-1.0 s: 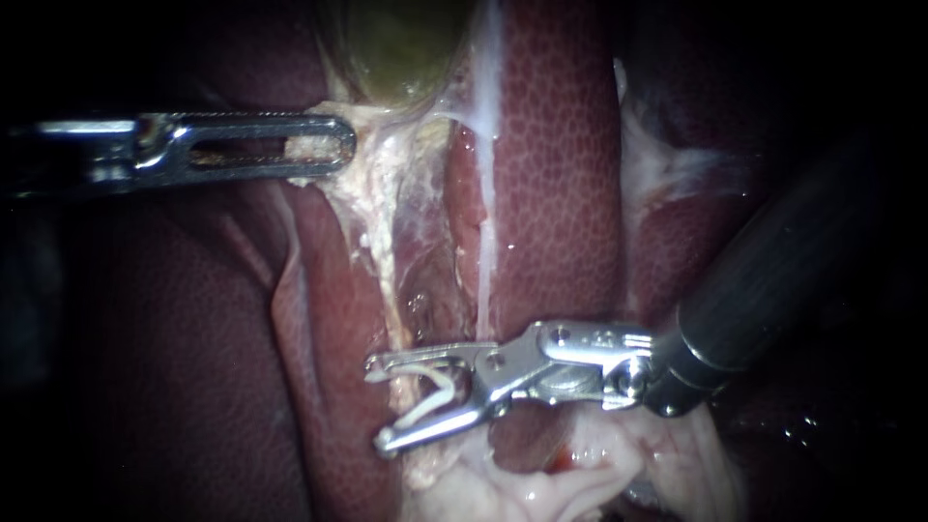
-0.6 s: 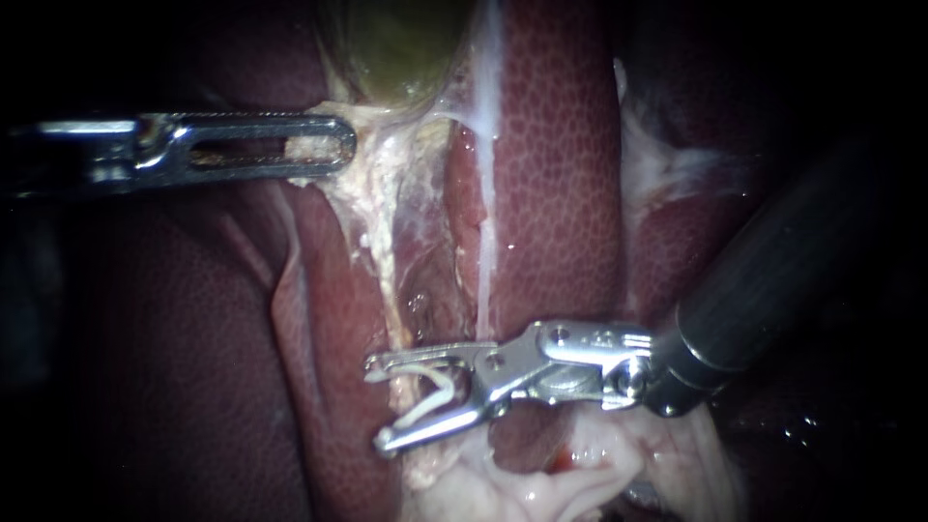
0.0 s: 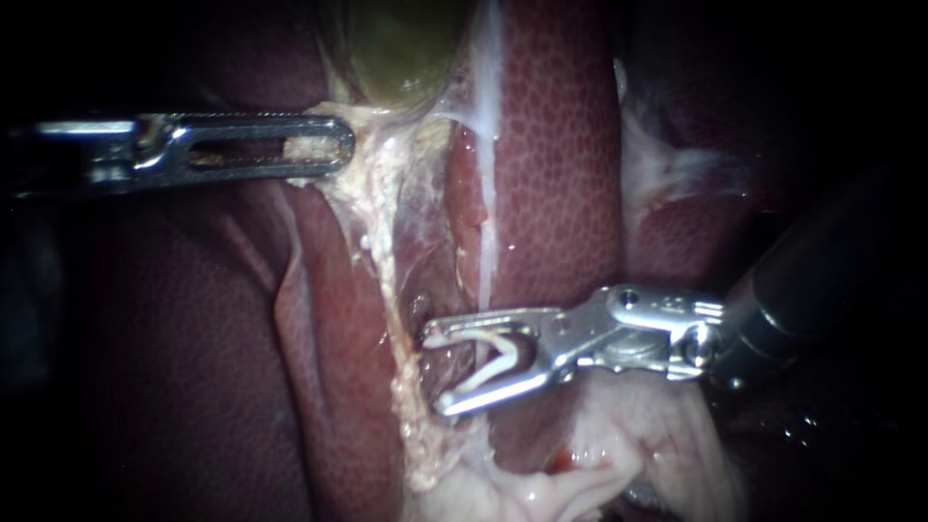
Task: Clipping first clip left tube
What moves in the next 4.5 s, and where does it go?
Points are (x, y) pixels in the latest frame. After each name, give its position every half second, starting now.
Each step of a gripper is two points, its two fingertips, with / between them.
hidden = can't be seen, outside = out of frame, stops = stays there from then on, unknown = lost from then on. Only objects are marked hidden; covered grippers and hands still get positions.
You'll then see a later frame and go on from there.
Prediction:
white surgical clip: (477, 358) (471, 351) (441, 362) (426, 382) (412, 402) (386, 397) (380, 389) (370, 402) (365, 405) (357, 403)
cream-colored tissue tube: (397, 328) (397, 328) (392, 328) (383, 329) (374, 331) (368, 331) stops
right gripper: (425, 329)/(436, 409) (418, 320)/(431, 402) (392, 332)/(403, 412) (377, 349)/(388, 433) (362, 367)/(373, 454) (332, 365)/(348, 451) (325, 358)/(342, 439) (315, 371)/(333, 451) (309, 373)/(326, 453) (307, 394)/(317, 435)

